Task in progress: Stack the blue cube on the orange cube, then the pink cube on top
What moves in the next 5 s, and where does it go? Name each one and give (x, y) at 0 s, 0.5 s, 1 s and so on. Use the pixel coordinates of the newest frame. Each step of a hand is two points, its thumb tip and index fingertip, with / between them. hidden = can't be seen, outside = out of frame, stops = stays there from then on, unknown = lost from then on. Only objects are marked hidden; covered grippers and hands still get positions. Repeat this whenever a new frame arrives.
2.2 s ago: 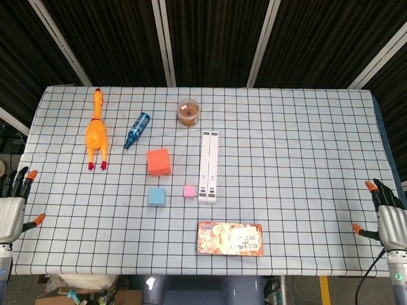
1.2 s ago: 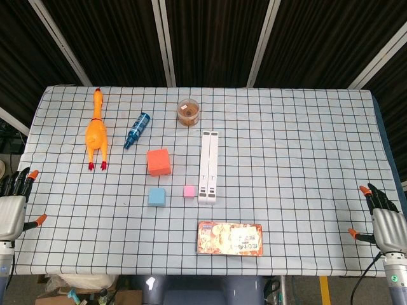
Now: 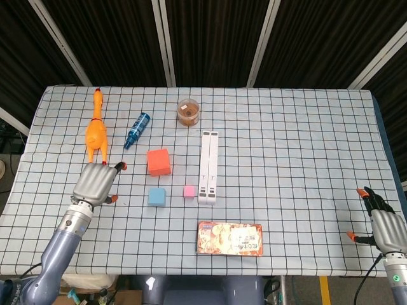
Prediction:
blue cube: (157, 197) (157, 197) (157, 197) (157, 197) (157, 197) (157, 197) (157, 197) (157, 197) (158, 196) (153, 185) (143, 167)
left robot hand: (117, 197)/(125, 168) (140, 207)/(149, 177) (145, 208)/(153, 180) (151, 209)/(159, 182) (152, 210)/(160, 183) (151, 209)/(157, 183) (152, 208)/(155, 183) (155, 207)/(157, 184) (156, 205)/(158, 184) (151, 194)/(150, 174) (141, 178)/(138, 156)

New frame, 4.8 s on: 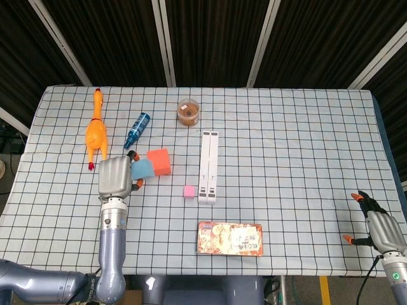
blue cube: (143, 170) (142, 163) (141, 157) (144, 157) (148, 156) (149, 155) stops
left robot hand: (142, 181)/(138, 159) (141, 173)/(137, 152) (141, 167)/(139, 146) (144, 166)/(144, 145) (146, 166)/(147, 144) (147, 165)/(148, 143) (149, 165)/(150, 143) stops

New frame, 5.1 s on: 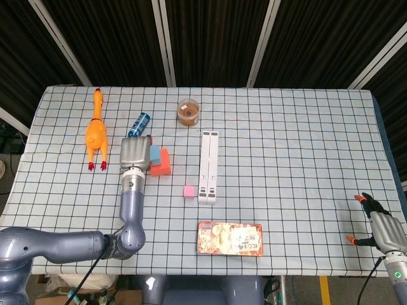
left robot hand: (150, 165)/(151, 142) (151, 165)/(152, 141) (152, 166)/(154, 141) (152, 166)/(154, 141) (153, 169)/(155, 141) (154, 170)/(157, 141) (154, 169)/(158, 141) (151, 167)/(154, 140) (151, 166)/(153, 140) (168, 191)/(178, 163) (171, 204)/(181, 176)

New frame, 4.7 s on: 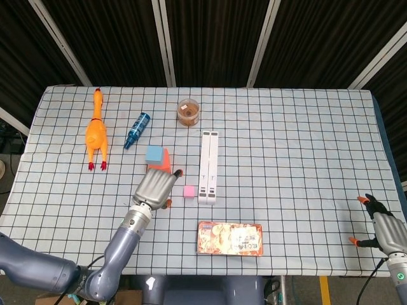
pink cube: (189, 192) (189, 192) (189, 192) (189, 192) (189, 192) (189, 192) (189, 192) (189, 192) (189, 187) (182, 176) (158, 158)
left robot hand: (170, 201)/(182, 174) (171, 207)/(180, 177) (180, 204)/(188, 177) (184, 203)/(192, 178) (186, 202)/(193, 180) (186, 201)/(193, 181) (186, 200)/(192, 182) (186, 199)/(192, 183) (186, 195)/(191, 178) (178, 185)/(184, 165) (154, 168)/(158, 146)

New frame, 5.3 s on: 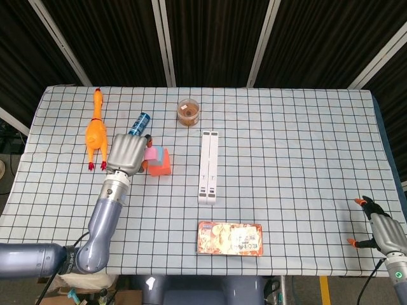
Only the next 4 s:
left robot hand: (146, 163)/(150, 143) (140, 156)/(144, 138) (143, 157)/(146, 139) (146, 157)/(150, 140) (148, 158)/(153, 139) (144, 157)/(150, 134) (134, 160)/(140, 132) (101, 186)/(105, 148) (54, 217)/(48, 173)
right robot hand: (348, 240)/(355, 200) (347, 240)/(355, 200) (348, 240)/(356, 200) (348, 240)/(356, 200) (349, 240)/(356, 200) (348, 239)/(355, 200) (347, 239)/(355, 199) (348, 236)/(358, 195) (351, 229)/(364, 187)

